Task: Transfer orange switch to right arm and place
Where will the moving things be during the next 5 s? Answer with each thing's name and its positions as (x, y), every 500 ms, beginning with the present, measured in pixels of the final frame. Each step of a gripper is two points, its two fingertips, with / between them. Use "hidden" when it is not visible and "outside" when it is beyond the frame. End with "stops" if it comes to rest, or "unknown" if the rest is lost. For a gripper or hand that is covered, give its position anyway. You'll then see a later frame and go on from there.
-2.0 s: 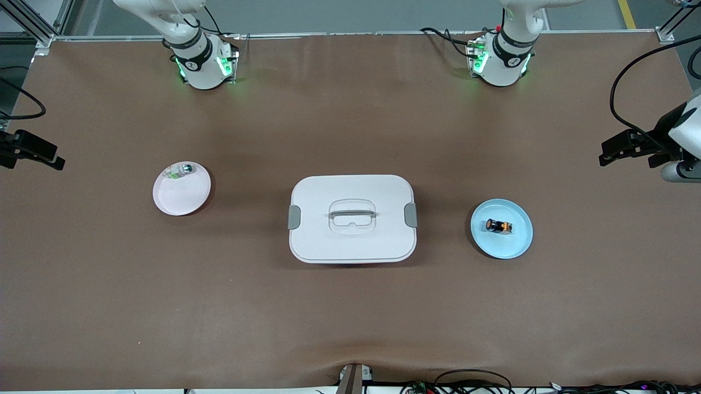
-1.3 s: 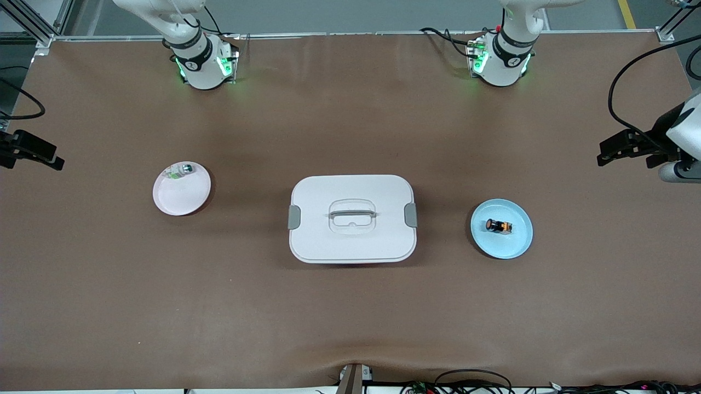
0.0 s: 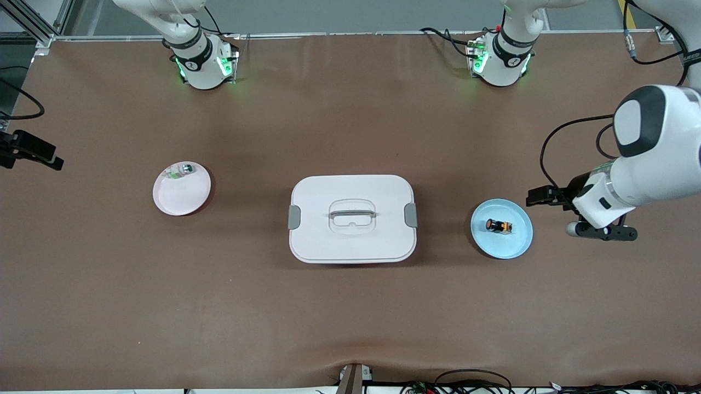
orange and black switch: (499, 227) (499, 227) (499, 227) (499, 227) (499, 227) (499, 227) (499, 227) (498, 226) (497, 225) (501, 224) (507, 209)
robot's left gripper: (529, 203)/(563, 206) (508, 210)/(540, 213) (500, 217)/(530, 222) (495, 223)/(523, 229) (489, 225)/(516, 231) (486, 224)/(513, 229) (486, 223)/(512, 229) (488, 224)/(507, 228) (488, 224)/(507, 228) (492, 225)/(512, 228) (501, 210)/(522, 209)

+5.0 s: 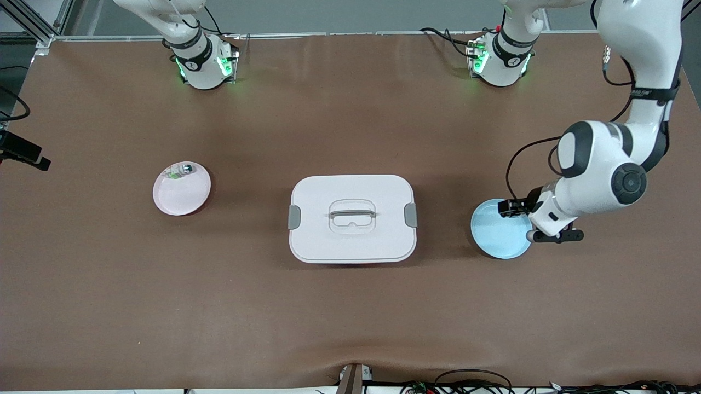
orange and black switch: (507, 209) (502, 198) (484, 191) (469, 181) (452, 166) (408, 160) (362, 153) (316, 147) stops
robot's left gripper: (501, 210)/(523, 209) (495, 199)/(517, 193) (476, 193)/(496, 181) (459, 191)/(473, 169) (442, 186)/(450, 159) (395, 184)/(395, 153) (339, 176)/(338, 146) (301, 170)/(302, 142) stops
robot's right gripper: (2, 163)/(47, 166) (6, 163)/(51, 166) (12, 164)/(59, 166) (25, 166)/(72, 165) (44, 164)/(88, 161) (122, 160)/(147, 155) (211, 164)/(237, 157) (258, 157)/(287, 145) (279, 164)/(309, 155) (286, 161)/(316, 152) (292, 157)/(322, 147)

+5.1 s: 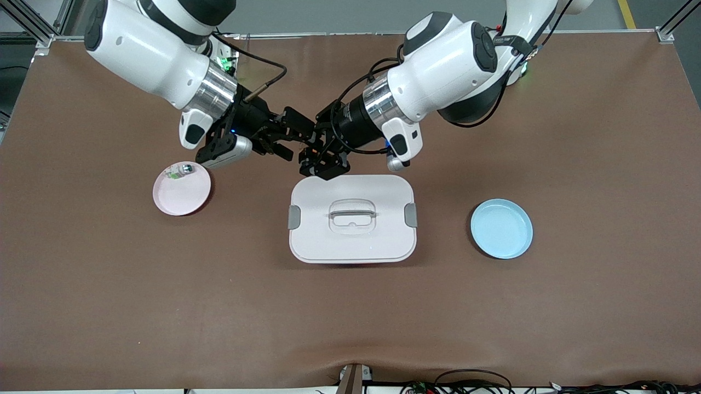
orange and black switch: (311, 147) (311, 147) (311, 147) (291, 155) (253, 171) (208, 173) (171, 167) (163, 167) (169, 169) (173, 176) (181, 185)
robot's left gripper: (303, 172)/(304, 143) (303, 172)/(304, 143) (303, 172)/(304, 143) (306, 176)/(307, 138) (320, 179)/(320, 140) (363, 180)/(363, 143) (401, 173)/(420, 147) (466, 171)/(498, 158) (538, 176)/(576, 173) (584, 182)/(625, 181) (610, 185)/(649, 181)
robot's right gripper: (294, 157)/(322, 148) (308, 155)/(322, 150) (308, 155)/(322, 150) (303, 158)/(318, 153) (250, 172)/(264, 161) (197, 176)/(209, 161) (159, 171)/(169, 156) (157, 171)/(164, 157) (164, 175)/(171, 162) (161, 184)/(168, 172) (171, 192)/(177, 181)

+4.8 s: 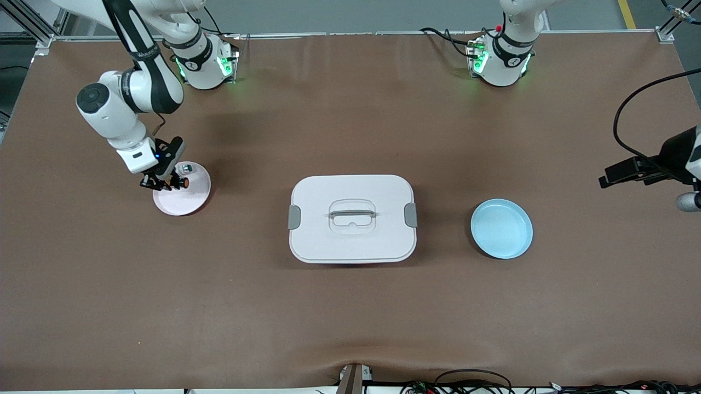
robot's left gripper: (603, 184)/(643, 181) (611, 187)/(651, 184) (608, 176)/(650, 173) (602, 176)/(644, 174) (610, 174)/(654, 173) (613, 168)/(659, 166) (618, 160)/(665, 158) (617, 157)/(663, 154) (614, 154)/(660, 151) (611, 150)/(656, 147) (610, 150)/(656, 147)
robot's right gripper: (168, 189)/(174, 178) (174, 196)/(181, 185) (177, 197)/(183, 186) (178, 198)/(184, 188) (171, 204)/(185, 181) (159, 201)/(179, 179) (140, 186)/(167, 170) (96, 179)/(131, 164) (73, 171)/(111, 167) (31, 165)/(75, 166) (26, 165)/(71, 166)

